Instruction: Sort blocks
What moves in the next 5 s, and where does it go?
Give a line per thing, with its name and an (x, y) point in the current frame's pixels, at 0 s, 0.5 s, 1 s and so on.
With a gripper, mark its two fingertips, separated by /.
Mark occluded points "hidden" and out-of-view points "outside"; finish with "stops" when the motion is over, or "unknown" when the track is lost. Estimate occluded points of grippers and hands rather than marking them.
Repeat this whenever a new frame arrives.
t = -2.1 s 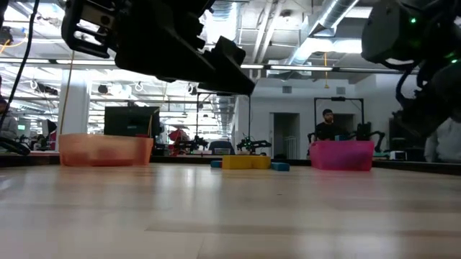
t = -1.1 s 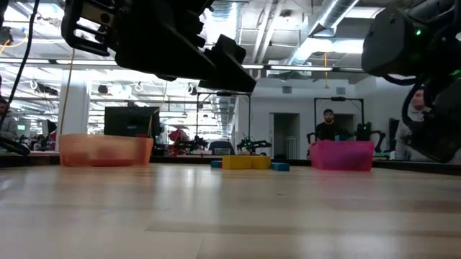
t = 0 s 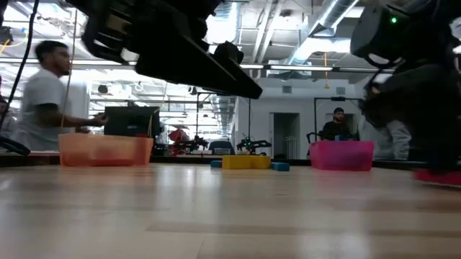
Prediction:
red block: (442, 177) (385, 135) (327, 94) (270, 52) (266, 48) (261, 44) (256, 40) (228, 46) (200, 51) (156, 69) (124, 90)
robot's left gripper: (256, 92)/(227, 83) (275, 87)/(278, 76) (265, 74)/(279, 68) (263, 64)/(278, 57) (260, 69)/(271, 67) (264, 69)/(267, 69) (263, 68)/(266, 69) (258, 76)/(260, 78) (214, 76)/(215, 78) (140, 85)/(141, 86) (110, 105)/(111, 106)
robot's right gripper: (438, 180)/(449, 187) (328, 114)/(334, 126) (282, 58)/(287, 69) (271, 34)/(275, 46) (256, 33)/(261, 44) (258, 41)/(263, 52) (261, 46)/(265, 55) (263, 50)/(268, 60) (271, 69)/(277, 80) (289, 97)/(294, 104) (316, 117)/(318, 126)

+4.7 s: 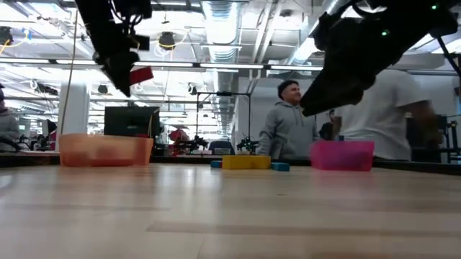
red block: (137, 77) (115, 99) hidden hidden hidden hidden hidden hidden hidden hidden hidden
blue block: (279, 166) (279, 166) (279, 166) (279, 166) (279, 166) (277, 166) (274, 166) (282, 167) (320, 170) (328, 170) (327, 170)
robot's left gripper: (128, 95)/(129, 96) (100, 113)/(101, 114) (90, 131)/(92, 133) (113, 120)/(116, 119) (153, 100)/(154, 96) (164, 81)/(162, 75) (163, 77)/(160, 70) (164, 74)/(160, 67) (163, 71)/(158, 64) (162, 70)/(156, 62) (161, 68)/(155, 61)
robot's right gripper: (297, 106)/(302, 114) (309, 119)/(312, 127) (287, 113)/(289, 119) (285, 124)/(292, 130) (278, 124)/(285, 131) (273, 158)/(284, 160) (270, 162)/(282, 163) (282, 167)/(293, 166) (304, 129)/(313, 131) (327, 170)/(335, 165) (329, 181)/(337, 177)

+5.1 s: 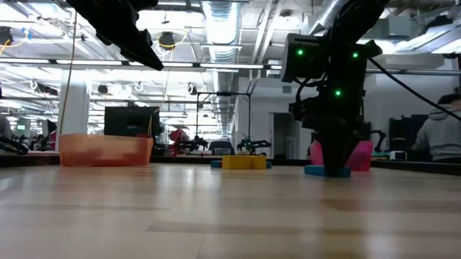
blue block: (327, 170) (317, 135) (330, 113) (335, 115) (341, 117) (343, 118) (341, 125) (339, 136) hidden hidden hidden
robot's left gripper: (161, 69)/(155, 62) (157, 77)/(152, 73) (157, 77)/(152, 74) (157, 77)/(152, 74) (157, 77)/(152, 74) (157, 77)/(152, 74) (157, 77)/(152, 74) (159, 75)/(155, 71) (172, 63)/(168, 60) (211, 124)/(215, 130) (229, 143)/(238, 149)
robot's right gripper: (328, 178)/(335, 175) (318, 139)/(321, 139) (332, 116)/(335, 116) (344, 119)/(348, 118) (345, 119)/(348, 118) (345, 120)/(348, 120) (342, 128)/(346, 128) (335, 134)/(341, 136) (330, 133)/(343, 136) (322, 112)/(331, 118) (331, 84)/(338, 93)

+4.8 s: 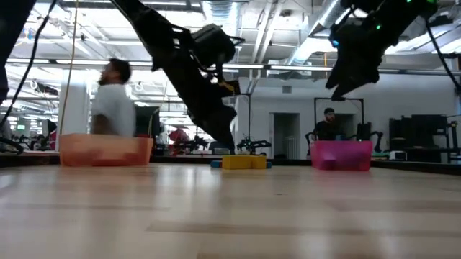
yellow block: (237, 162) (239, 162) (244, 162) (292, 125) (334, 74) (346, 61) (359, 59) (380, 58) hidden hidden hidden
robot's left gripper: (224, 143)/(232, 149) (229, 160)/(239, 164) (235, 167)/(240, 169) (271, 147)/(272, 145) (326, 79)/(326, 74) (332, 73)/(333, 66) (331, 75)/(331, 69) (309, 107)/(307, 96) (334, 71)/(317, 64) (271, 113)/(269, 122) (226, 143)/(229, 145)
robot's right gripper: (326, 90)/(334, 98) (338, 78)/(342, 89) (349, 73)/(350, 84) (380, 71)/(370, 84) (370, 66)/(355, 79) (352, 62)/(340, 75) (349, 61)/(343, 68) outside/(452, 54) outside outside outside

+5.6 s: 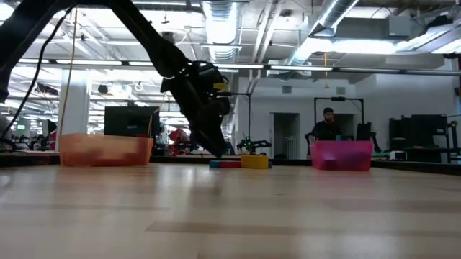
red block: (232, 164) (229, 164) (226, 164) (225, 164) (226, 164) (227, 164) (206, 141) (171, 101) (120, 102) (89, 129) hidden
robot's left gripper: (221, 157)/(225, 153) (211, 164)/(218, 165) (202, 152)/(207, 155) (206, 157)/(211, 157) (217, 154)/(224, 154) (212, 172)/(219, 174) (203, 158)/(204, 159) (163, 104)/(164, 105) (110, 95)/(110, 97) (75, 125)/(74, 129) (74, 138)/(73, 141)

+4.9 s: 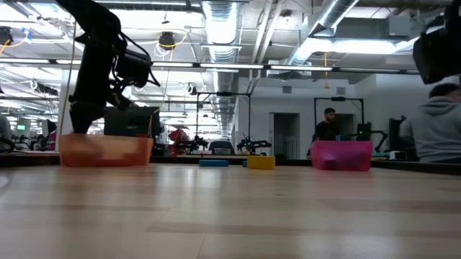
yellow block: hidden hidden hidden hidden hidden hidden (342, 88) (331, 102) (370, 91) hidden hidden
robot's left gripper: (74, 137)/(73, 140) (78, 138)/(77, 142) (84, 124)/(85, 128) (109, 83)/(113, 84) (115, 79)/(119, 79) (122, 83)/(125, 83) (152, 101)/(153, 102) (198, 122)/(201, 122) (173, 121)/(173, 119) (185, 97)/(183, 92) (198, 87)/(196, 83)
robot's right gripper: outside outside outside outside outside (397, 116)/(397, 118) (333, 88)/(335, 89) (323, 102)/(326, 102) (356, 95)/(357, 97) outside outside

